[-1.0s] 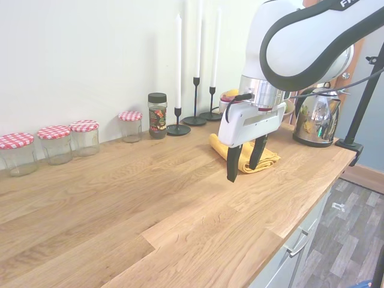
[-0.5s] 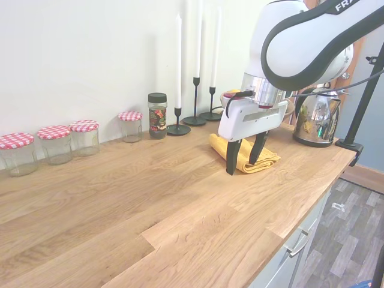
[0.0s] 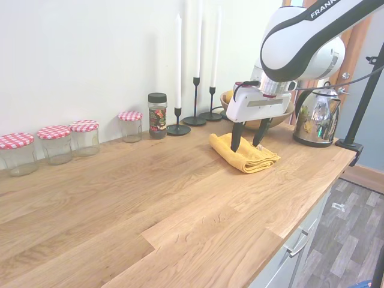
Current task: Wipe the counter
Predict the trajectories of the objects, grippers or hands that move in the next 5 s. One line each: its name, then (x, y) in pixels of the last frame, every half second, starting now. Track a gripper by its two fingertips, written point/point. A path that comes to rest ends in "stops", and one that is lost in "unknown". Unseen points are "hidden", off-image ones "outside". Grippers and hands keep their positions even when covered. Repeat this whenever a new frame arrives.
folded yellow cloth: (243, 153) (243, 153) (243, 153) (243, 153) (242, 152) (240, 152) (239, 152) (211, 161) (182, 174) (157, 188) (142, 196)
robot gripper: (233, 151)/(254, 146) (243, 145)/(264, 141) (243, 151)/(264, 146) (241, 156)/(262, 150) (243, 155)/(259, 149) (243, 155)/(253, 150) (243, 155)/(252, 150) (215, 164)/(224, 158) (186, 175)/(195, 168) (162, 188)/(171, 179) (148, 197)/(157, 187)

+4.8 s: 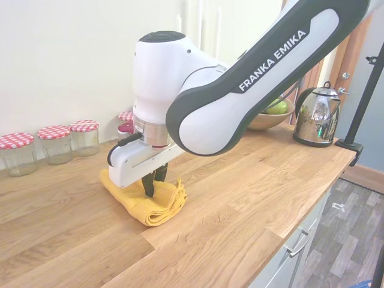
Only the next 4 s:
folded yellow cloth: (144, 196) (140, 198) (136, 199) (164, 178) (195, 161) (222, 151) (231, 150) (237, 151) (243, 152)
robot gripper: (149, 196)/(158, 187) (146, 198)/(155, 188) (142, 199)/(151, 190) (169, 180)/(178, 172) (199, 164)/(209, 158) (225, 155)/(234, 150) (234, 153)/(245, 148) (239, 152)/(253, 148) (245, 152)/(261, 148)

